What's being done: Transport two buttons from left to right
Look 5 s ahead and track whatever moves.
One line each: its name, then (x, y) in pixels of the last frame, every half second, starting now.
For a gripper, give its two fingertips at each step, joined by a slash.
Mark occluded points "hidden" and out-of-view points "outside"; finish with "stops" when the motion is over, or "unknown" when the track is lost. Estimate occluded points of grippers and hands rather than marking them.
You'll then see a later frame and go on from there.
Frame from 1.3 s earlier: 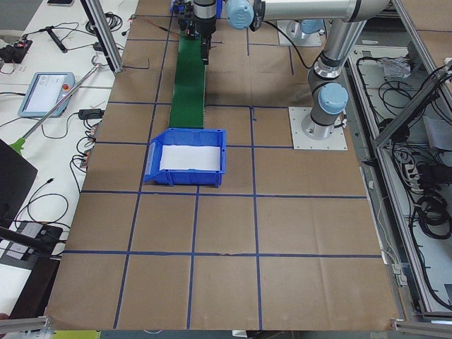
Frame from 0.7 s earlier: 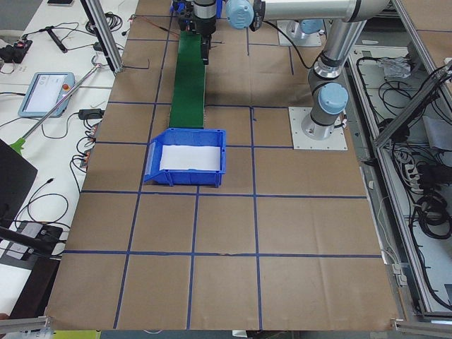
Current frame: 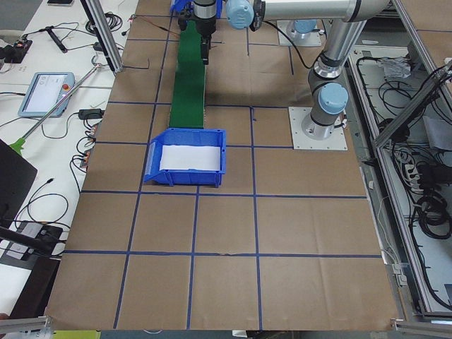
robot's right gripper: outside outside outside outside (192, 1)/outside (192, 3)/outside (191, 1)/outside outside outside outside outside

